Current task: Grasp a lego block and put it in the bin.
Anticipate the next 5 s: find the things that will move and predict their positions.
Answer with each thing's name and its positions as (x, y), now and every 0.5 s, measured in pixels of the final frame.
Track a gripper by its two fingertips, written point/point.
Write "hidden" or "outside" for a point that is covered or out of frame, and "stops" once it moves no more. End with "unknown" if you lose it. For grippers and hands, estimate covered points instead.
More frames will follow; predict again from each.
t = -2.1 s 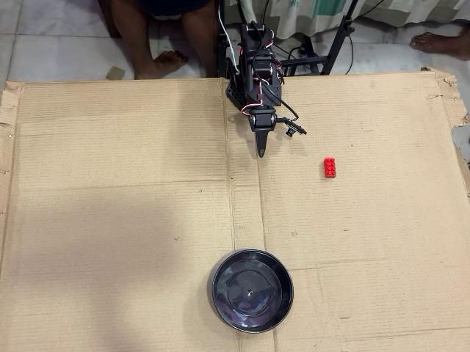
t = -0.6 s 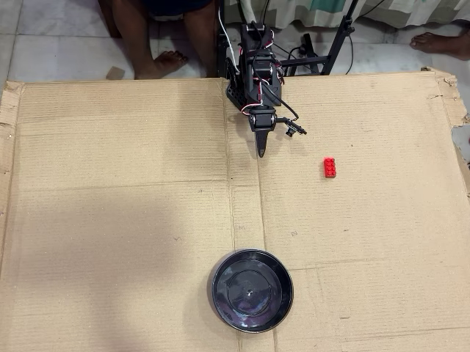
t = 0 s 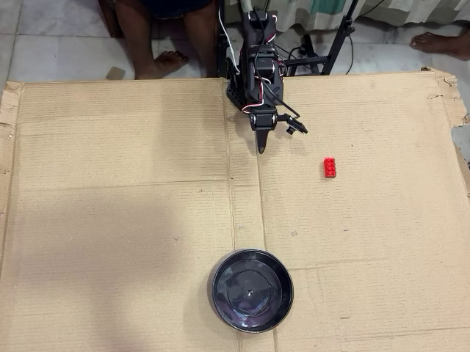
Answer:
gripper: (260, 153)/(260, 153) (266, 160)/(266, 160) (299, 163)/(299, 163) (319, 149)/(319, 149) (329, 123)/(329, 123) (327, 127)/(327, 127) (334, 135)/(316, 139) (341, 150)/(324, 154) (339, 161)/(321, 163) (336, 165)/(319, 165) (342, 175)/(333, 175)

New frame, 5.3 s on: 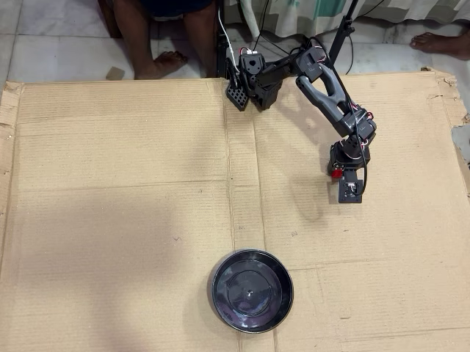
red lego block: (337, 168) (333, 189) (330, 211) (306, 238) (280, 264) (263, 274) (256, 277) (263, 278) (268, 278) stops
gripper: (341, 175)/(334, 175) (335, 187)/(328, 186) (335, 214)/(327, 213) (308, 252)/(300, 250) (281, 275)/(274, 272) (260, 285)/(253, 283) (256, 287)/(249, 284) (256, 287)/(239, 280) (256, 265)/(239, 255) (269, 221)/(251, 211) (289, 195)/(269, 190)

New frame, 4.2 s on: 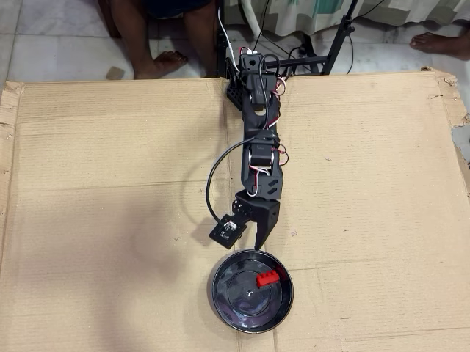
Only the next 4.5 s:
gripper: (258, 246)/(241, 236) (279, 207)/(261, 199) (276, 187)/(255, 182) (257, 176)/(237, 172) (272, 165)/(252, 164) (273, 162)/(254, 162) (273, 163)/(254, 163) (272, 159)/(255, 163) (269, 159)/(265, 165) (267, 158)/(268, 158)

